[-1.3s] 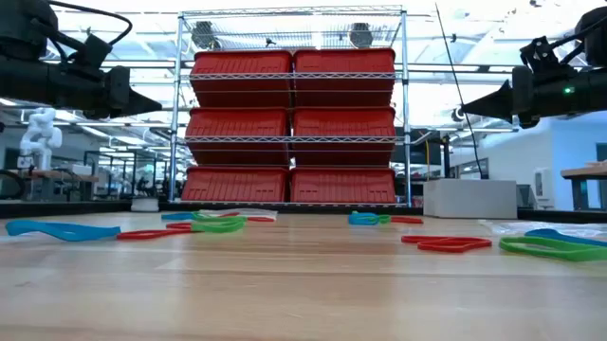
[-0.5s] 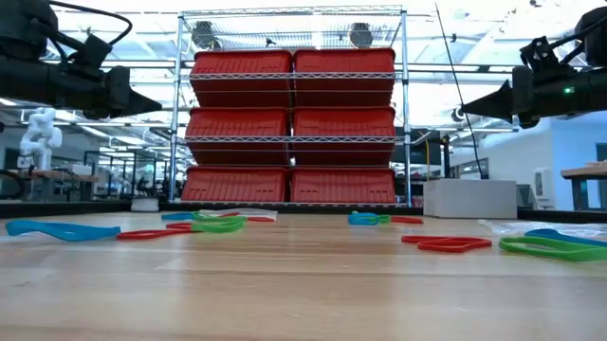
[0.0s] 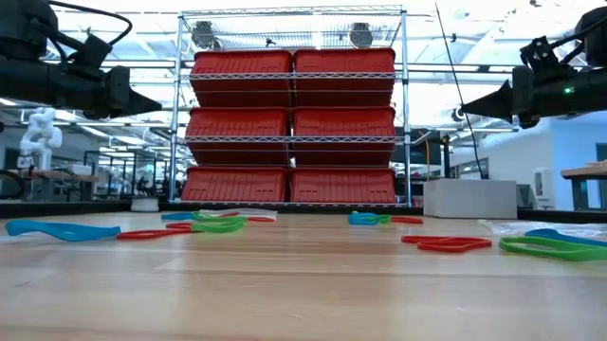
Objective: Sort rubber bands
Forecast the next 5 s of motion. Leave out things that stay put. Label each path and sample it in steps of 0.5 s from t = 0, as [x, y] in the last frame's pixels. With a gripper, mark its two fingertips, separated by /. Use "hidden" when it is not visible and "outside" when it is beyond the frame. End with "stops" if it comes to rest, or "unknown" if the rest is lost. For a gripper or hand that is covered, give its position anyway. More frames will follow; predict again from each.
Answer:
clear zip bag: [239, 213] [239, 213] [239, 213] [239, 213] [239, 213] [239, 213] [239, 213] [241, 209] [256, 191] [269, 176] [276, 170]
robot's left gripper: [160, 110]/[160, 110] [160, 108]/[161, 108] [176, 118]/[176, 118] [194, 162]/[195, 164] [209, 193]/[207, 198] [210, 208]/[208, 213] [210, 224]/[208, 228] [222, 205]/[222, 206] [237, 161]/[237, 161] [245, 142]/[245, 142] [253, 132]/[253, 132]
robot's right gripper: [461, 112]/[461, 112] [461, 112]/[461, 112] [461, 112]/[461, 112] [461, 112]/[461, 112] [461, 112]/[461, 112] [461, 112]/[461, 112] [461, 112]/[461, 112] [461, 112]/[461, 112] [461, 112]/[461, 112] [460, 110]/[460, 110] [459, 84]/[459, 84]

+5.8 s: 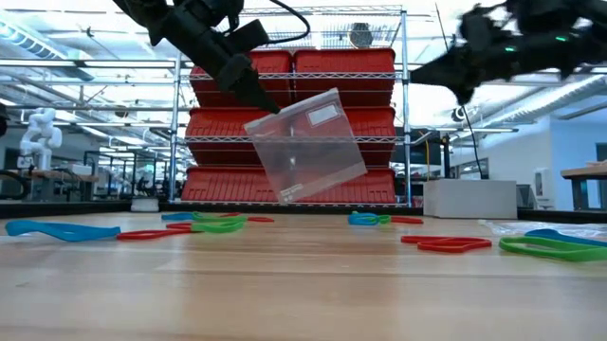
clear zip bag: [305, 147] [306, 147] [311, 146] [310, 148] [310, 148] [313, 137] [307, 104] [298, 79] [294, 91] [289, 123] [288, 134]
robot's left gripper: [273, 108]/[273, 108] [274, 107]/[274, 107] [277, 103]/[277, 103] [285, 90]/[285, 90] [295, 65]/[297, 64] [272, 61]/[273, 56] [227, 53]/[225, 46] [240, 47]/[238, 40] [245, 43]/[245, 42] [249, 88]/[249, 88] [249, 89]/[249, 89]
robot's right gripper: [398, 80]/[399, 84] [329, 95]/[330, 100] [312, 97]/[312, 98] [314, 101]/[314, 101] [314, 102]/[314, 102] [313, 87]/[313, 87] [314, 30]/[314, 30] [309, 20]/[309, 20] [313, 31]/[313, 31] [275, 37]/[279, 43] [244, 71]/[249, 73]

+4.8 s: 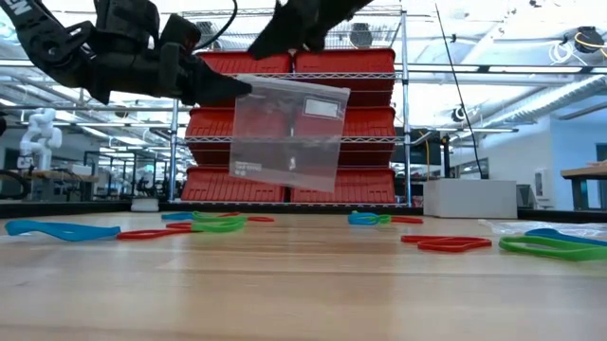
clear zip bag: [288, 134] [287, 134] [282, 137] [274, 141] [276, 142] [280, 141] [282, 140] [284, 139] [284, 141] stops
robot's right gripper: [246, 61]/[251, 64] [248, 80]/[252, 81] [265, 89]/[265, 89] [325, 117]/[325, 117] [345, 105]/[345, 104] [298, 93]/[298, 92] [288, 95]/[288, 95] [288, 88]/[288, 88] [284, 86]/[285, 85] [285, 90]/[285, 90] [288, 93]/[288, 93]

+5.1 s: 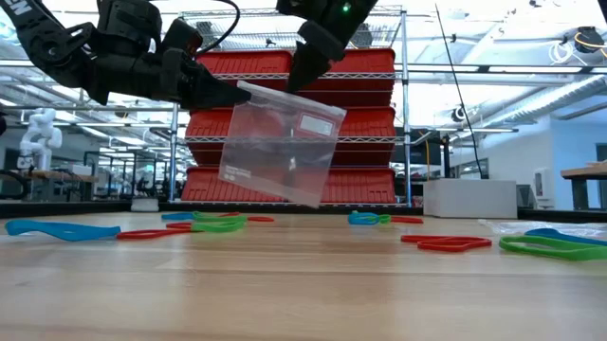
clear zip bag: [281, 144] [280, 146] [274, 146] [272, 150] [262, 153] [262, 154] [265, 155] [264, 154] [258, 153] [253, 143] [262, 149]
robot's left gripper: [248, 95]/[248, 95] [248, 96]/[248, 96] [248, 98]/[248, 98] [247, 101]/[247, 101] [246, 106]/[246, 106] stops
robot's right gripper: [288, 94]/[288, 94] [290, 102]/[290, 102] [280, 105]/[281, 105] [274, 128]/[275, 128] [262, 131]/[263, 131] [265, 131]/[268, 131] [264, 128]/[264, 128] [255, 132]/[255, 132] [253, 134]/[258, 134] [264, 127]/[272, 127] [300, 70]/[307, 76]

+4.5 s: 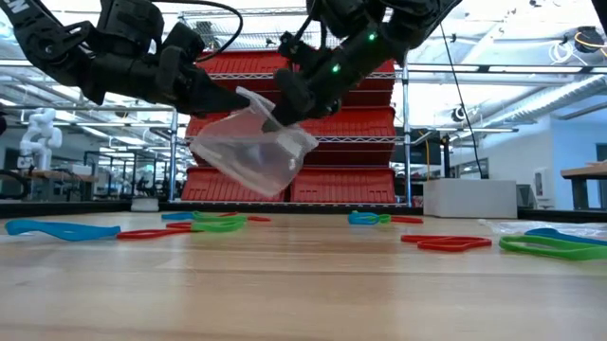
clear zip bag: [253, 143] [262, 149] [270, 154] [273, 156] [273, 156] [273, 156] [273, 155] [273, 154] [277, 153] [280, 149] [283, 140]
red rubber band: [403, 220] [403, 220] [403, 220] [402, 214] [400, 205] [377, 184] [341, 155] [304, 126] [291, 116] [296, 113] [301, 107]
robot's right gripper: [264, 127]/[272, 127] [300, 70]/[307, 76] [384, 194]/[392, 190] [396, 227]/[405, 222] [403, 216]/[404, 216] [344, 114]/[344, 114] [303, 64]/[303, 64] [285, 106]/[285, 106] [281, 114]/[282, 115] [293, 62]/[299, 68] [350, 105]/[352, 109]

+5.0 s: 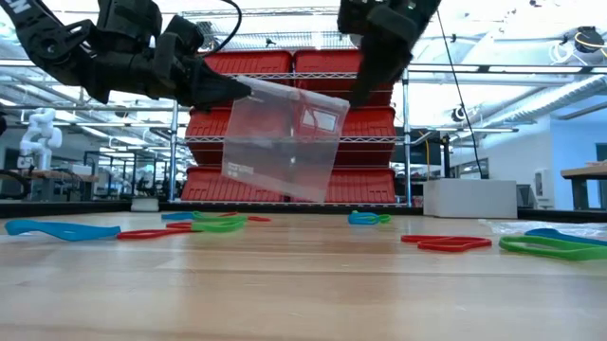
red rubber band: [302, 107] [302, 126] [302, 146] [300, 163] [296, 176] [295, 179] stops
red rubber band: [447, 243] [447, 243] [447, 243] [447, 243] [447, 243] [445, 241] [408, 195] [332, 102] [302, 82] [297, 95] [296, 103]
robot's left gripper: [248, 90]/[248, 90] [249, 87]/[249, 87] [259, 95]/[259, 95] stops
robot's right gripper: [350, 107]/[351, 111] [332, 119]/[332, 119] [324, 104]/[324, 105] [406, 93]/[399, 106] [459, 240]/[435, 231] [461, 268]/[453, 263] [406, 189]/[406, 189] [312, 65]/[312, 65] [304, 62]/[304, 62] [297, 83]/[297, 83] [298, 98]/[298, 98]

